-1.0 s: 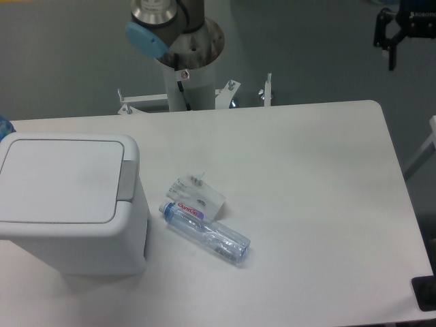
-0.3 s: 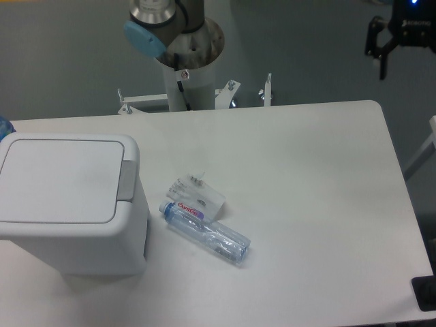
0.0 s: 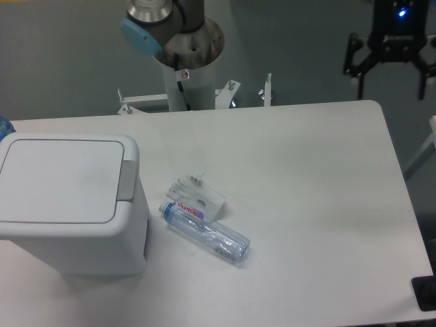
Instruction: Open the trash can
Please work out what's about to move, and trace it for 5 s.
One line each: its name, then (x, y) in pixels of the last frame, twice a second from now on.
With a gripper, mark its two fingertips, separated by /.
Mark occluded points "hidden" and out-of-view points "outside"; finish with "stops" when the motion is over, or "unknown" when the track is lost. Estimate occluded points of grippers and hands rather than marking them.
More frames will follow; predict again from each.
white trash can lid: (60, 181) (60, 181) (60, 181) (60, 181) (60, 181) (60, 181) (60, 181) (60, 181) (31, 163) (5, 157) (5, 162)
gripper: (420, 95)/(363, 96) (331, 137)/(279, 138) (246, 170)/(197, 167) (197, 180)/(149, 175) (182, 188)/(133, 182) (180, 194)/(132, 188) (180, 194)/(131, 188) (180, 196)/(132, 190) (180, 197)/(133, 191) (186, 197)/(135, 190) (280, 182)/(226, 183)

